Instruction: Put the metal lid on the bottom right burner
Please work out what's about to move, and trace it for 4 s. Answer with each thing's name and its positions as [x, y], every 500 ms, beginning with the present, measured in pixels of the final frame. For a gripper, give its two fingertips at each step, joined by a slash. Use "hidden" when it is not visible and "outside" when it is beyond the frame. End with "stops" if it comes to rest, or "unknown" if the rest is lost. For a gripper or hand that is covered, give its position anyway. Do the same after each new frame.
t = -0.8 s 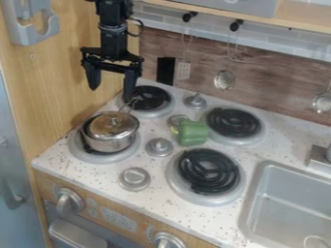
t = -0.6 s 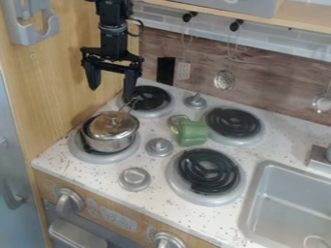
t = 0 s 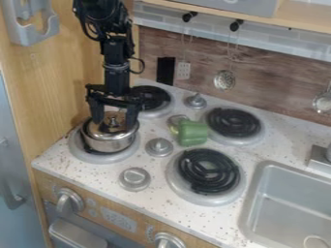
round metal lid: [114, 125] [115, 125] [114, 125] [113, 125] [132, 131] [157, 139] [182, 146] [193, 159] [205, 171]
black robot gripper: [97, 123]/[129, 130] [100, 121]/[130, 127] [103, 120]/[126, 124] [106, 119]/[119, 122] [125, 127]/[137, 130] [150, 137]/[160, 140] [174, 148]/[184, 150] [186, 157]/[196, 160] [198, 167]/[207, 170]

